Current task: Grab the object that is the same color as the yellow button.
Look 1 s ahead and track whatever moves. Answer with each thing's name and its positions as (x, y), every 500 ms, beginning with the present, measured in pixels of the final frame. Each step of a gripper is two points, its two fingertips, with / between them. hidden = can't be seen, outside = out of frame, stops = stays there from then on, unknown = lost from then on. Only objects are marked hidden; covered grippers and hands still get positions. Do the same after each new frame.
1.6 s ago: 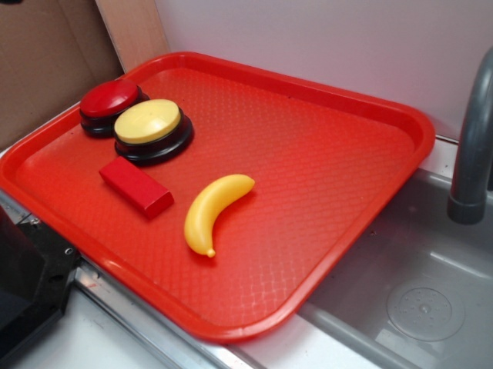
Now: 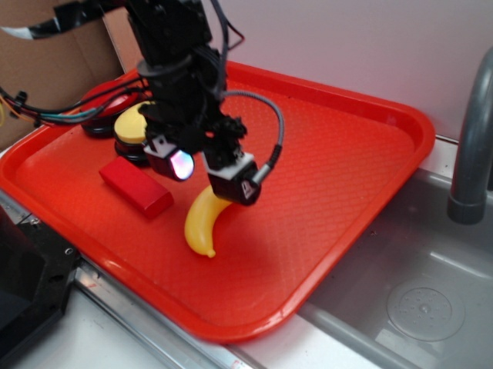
yellow toy banana: (210, 208) (208, 209) (192, 170)
robot's right gripper: (195, 177)/(245, 192) (207, 206)/(256, 224) (198, 171)/(228, 185)

